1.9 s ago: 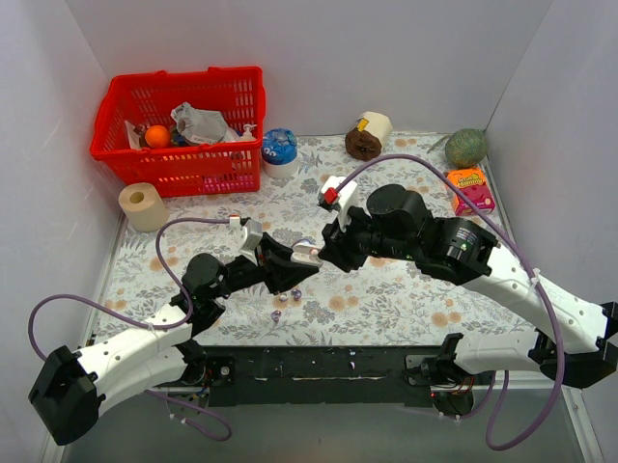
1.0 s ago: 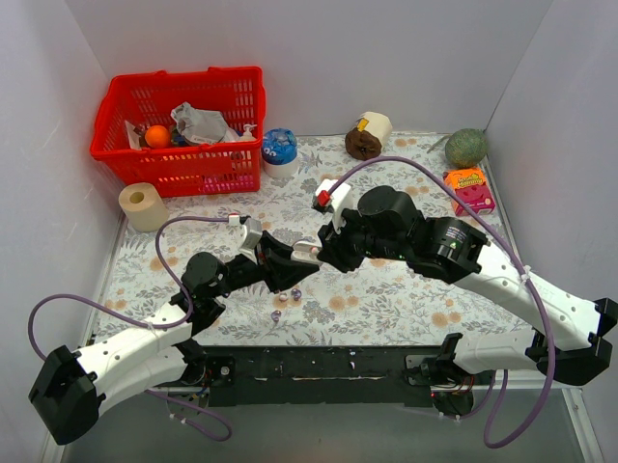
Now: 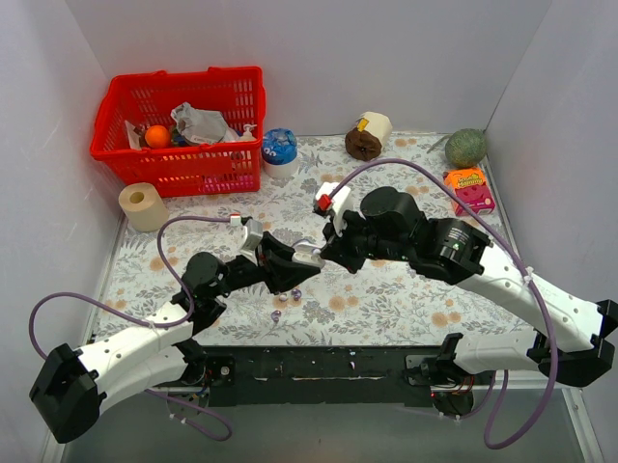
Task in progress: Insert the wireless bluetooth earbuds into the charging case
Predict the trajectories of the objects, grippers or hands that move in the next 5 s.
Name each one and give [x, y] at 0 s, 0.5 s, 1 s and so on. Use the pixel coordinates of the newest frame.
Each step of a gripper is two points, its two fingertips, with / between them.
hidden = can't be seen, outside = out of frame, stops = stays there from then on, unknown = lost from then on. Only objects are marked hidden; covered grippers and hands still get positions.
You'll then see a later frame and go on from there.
white charging case: [308, 255] [308, 262] [310, 268] [311, 268] [311, 262] [281, 273] [273, 280] [266, 283] stops
white earbud: [318, 253] [318, 266] [319, 274] [320, 273] [320, 266] [290, 277] [281, 284] [275, 287] stops
robot's left gripper: [317, 259]/[320, 267] [318, 264]/[318, 275] [322, 271]/[322, 282] [323, 272]/[322, 283] [323, 266]/[323, 277] [293, 272]/[294, 284] [283, 281]/[285, 291] [275, 283]/[277, 294] stops
robot's right gripper: [321, 253]/[321, 253] [323, 264]/[323, 264] [324, 271]/[324, 271] [323, 270]/[323, 270] [323, 272]/[328, 257] [336, 256]/[346, 245] [296, 286]/[302, 280] [282, 293]/[284, 292] [287, 300]/[288, 299] [284, 301]/[291, 297] [283, 292]/[292, 288]

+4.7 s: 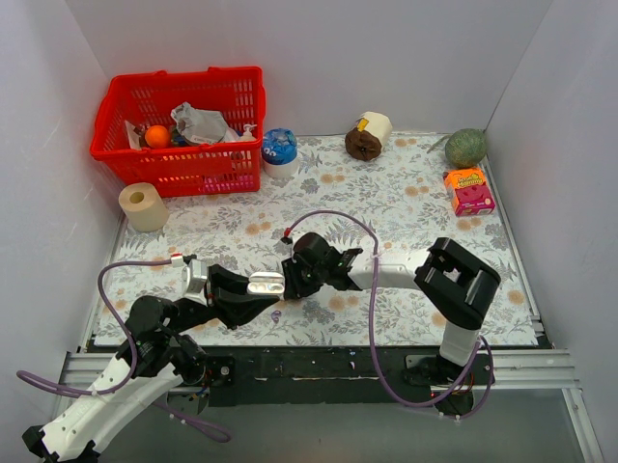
robot's right gripper: [285, 295]/[293, 292] [279, 290]/[289, 286] [278, 294]/[287, 290] [284, 293]/[284, 293] [299, 293]/[305, 289] [304, 293]/[311, 289] [308, 293]/[315, 289] [310, 298]/[317, 294] [309, 298]/[316, 294] [307, 297]/[315, 292] [301, 297]/[309, 293]

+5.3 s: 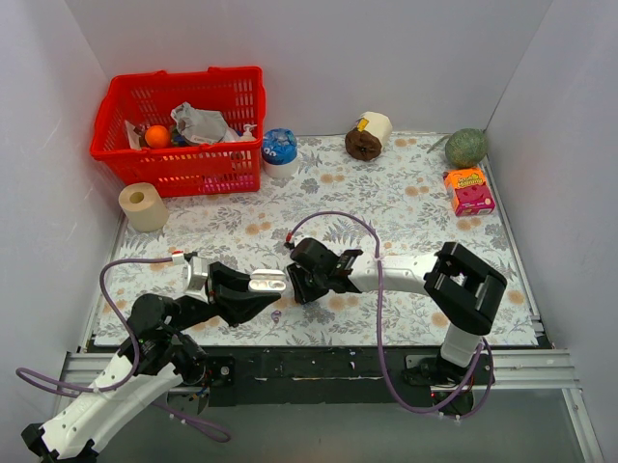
white charging case: [267, 281] [267, 282] [292, 270] [313, 274] [322, 281] [322, 282] [322, 282] [322, 281] [321, 281] [316, 275] [314, 266]
white earbud: [276, 285] [276, 286] [300, 275] hidden hidden hidden hidden hidden hidden hidden hidden
white earbud: hidden hidden [353, 238] [348, 257] [326, 273] [318, 275] [316, 274] [316, 274] [314, 275] [310, 272] [309, 265]
robot's left gripper: [278, 282]/[280, 292] [278, 282]/[280, 292] [294, 270]/[297, 279] [331, 277]/[330, 287] [332, 286]/[330, 295] [331, 285]/[328, 295] [331, 285]/[328, 295] [331, 284]/[329, 294] [330, 284]/[328, 294] [330, 280]/[329, 290] [330, 274]/[329, 284]
robot's right gripper: [297, 298]/[305, 294] [301, 296]/[304, 294] [337, 238]/[340, 234] [348, 272]/[349, 268] [327, 277]/[328, 272] [319, 280]/[319, 275] [317, 278]/[318, 274] [317, 276]/[318, 272] [316, 278]/[317, 274] [314, 281]/[318, 269] [313, 263]/[321, 244]

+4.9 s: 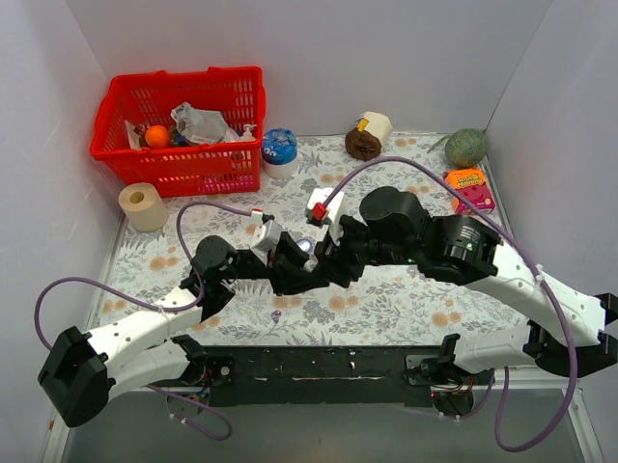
white charging case: [313, 265] [320, 271] [319, 266] [310, 254] [302, 242] hidden hidden [267, 250] hidden hidden hidden
robot's left gripper: [330, 273]/[329, 283] [328, 275]/[327, 285] [328, 270]/[327, 280] [327, 267]/[326, 278] [319, 230]/[324, 233] [279, 243]/[286, 240] [267, 252]/[282, 246] [246, 236]/[274, 223] [290, 257]/[310, 250] [292, 267]/[295, 266] [293, 260]/[296, 259]
robot's right gripper: [312, 270]/[319, 252] [343, 230]/[343, 230] [323, 250]/[323, 250] [319, 255]/[319, 255] [363, 247]/[364, 246] [358, 264]/[360, 263] [358, 266]/[361, 264] [358, 267]/[361, 266] [355, 270]/[358, 268] stops

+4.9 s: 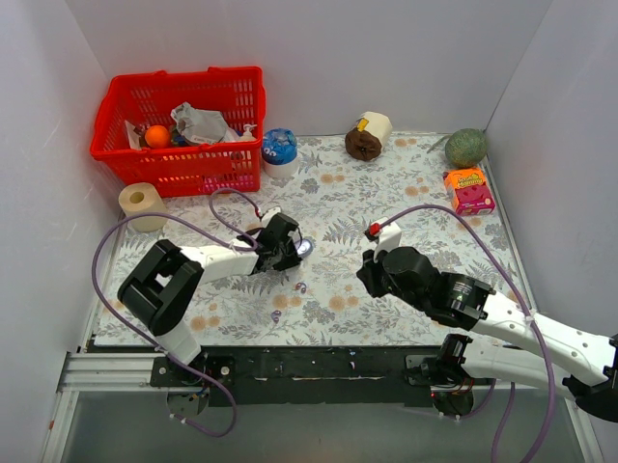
purple charging case: [303, 248] [315, 235] [320, 228] [320, 228] [321, 227] [321, 226] [322, 224] hidden hidden hidden hidden
robot's left gripper: [295, 261]/[298, 260] [282, 255]/[302, 247] [270, 247]/[298, 241] [289, 237]/[308, 232] [316, 249]/[321, 248] [321, 241]/[327, 240] [307, 234]/[317, 230] [287, 230]/[319, 230] [304, 221]/[331, 232] [304, 216]/[329, 231] [308, 215]/[330, 230]
robot's right gripper: [358, 272]/[361, 271] [360, 274]/[363, 273] [361, 273]/[364, 272] [362, 273]/[364, 272] [365, 275]/[365, 275] [366, 274]/[366, 274] [367, 276]/[367, 276] [370, 275]/[370, 275] [373, 275]/[373, 275] stops

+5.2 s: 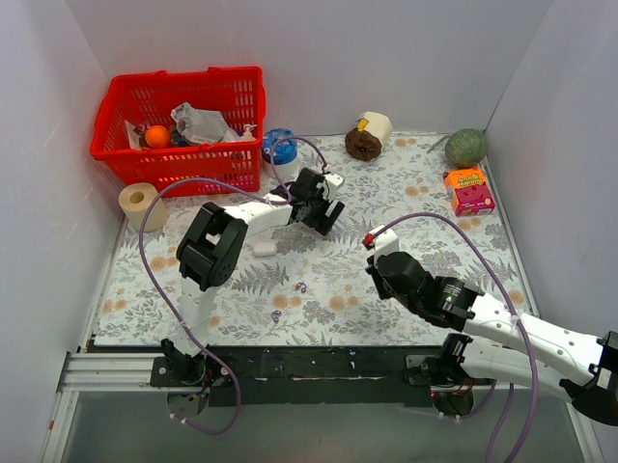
purple charging case: hidden hidden [305, 223] [306, 238] [306, 254] [307, 265] [309, 263] [309, 263] [309, 263] [315, 262] [328, 256]
robot's left gripper: [307, 215]/[329, 230] [306, 222]/[323, 233] [301, 226]/[316, 246] [304, 252]/[314, 277] [306, 256]/[318, 281] [306, 254]/[318, 279] [305, 253]/[317, 277] [305, 252]/[318, 277] [305, 252]/[318, 277] [305, 248]/[321, 277] [302, 245]/[320, 275]
robot's right gripper: [374, 273]/[375, 272] [373, 272]/[375, 271] [333, 256]/[347, 247] [310, 261]/[325, 249] [304, 269]/[322, 257] [307, 268]/[324, 258] [319, 260]/[337, 251] [315, 256]/[328, 249] [314, 257]/[319, 254] [320, 254]/[324, 252] [332, 241]/[334, 237]

